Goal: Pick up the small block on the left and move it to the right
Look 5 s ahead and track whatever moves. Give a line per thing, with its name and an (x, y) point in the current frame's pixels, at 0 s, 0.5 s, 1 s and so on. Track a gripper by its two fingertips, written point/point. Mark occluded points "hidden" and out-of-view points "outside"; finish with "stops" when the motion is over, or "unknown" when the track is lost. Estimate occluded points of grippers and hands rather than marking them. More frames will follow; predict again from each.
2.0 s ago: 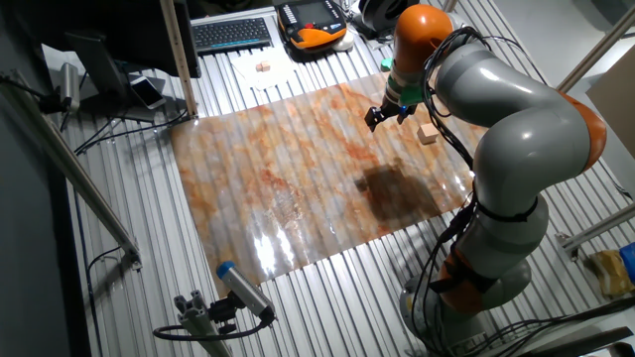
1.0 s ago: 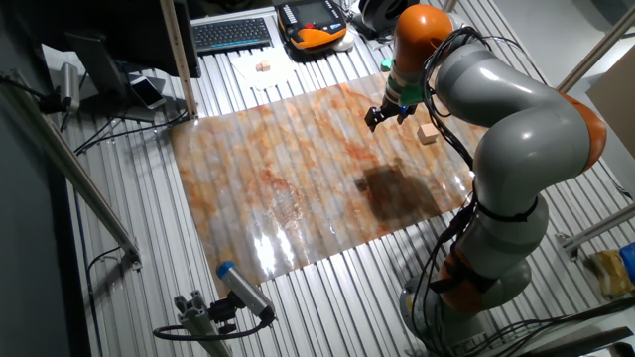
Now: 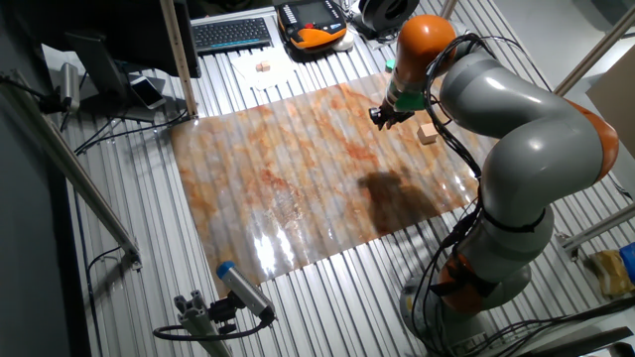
gripper: (377, 127)/(388, 126) (382, 127)/(382, 127) (383, 127)/(383, 127) (386, 126)/(386, 126) (397, 124)/(397, 124) (410, 119)/(410, 119) (423, 119)/(423, 119) (429, 118)/(429, 118) stops

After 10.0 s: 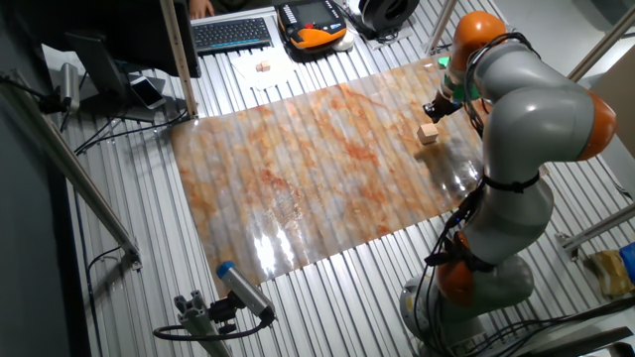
gripper: (432, 120)/(432, 120) (431, 120)/(431, 120) (431, 120)/(431, 120) (431, 120)/(431, 120) (433, 118)/(433, 118) (437, 112)/(437, 112) stops

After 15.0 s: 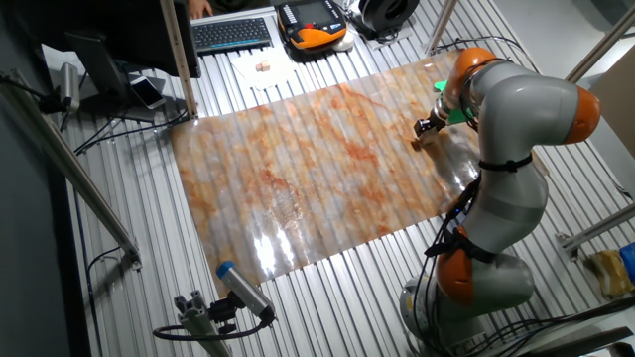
small wooden block: (428, 133) (428, 133) (428, 133) (428, 133) (428, 133) (428, 133) (428, 133) (427, 132) (425, 130) (421, 127) (417, 123)
gripper: (415, 133)/(432, 129) (415, 133)/(432, 129) (418, 133)/(429, 130) (418, 133)/(429, 130) (418, 133)/(429, 129) (418, 132)/(429, 129) (418, 132)/(429, 129) (417, 131)/(428, 128) (415, 130)/(426, 127) (412, 126)/(424, 124) (409, 121)/(421, 119)

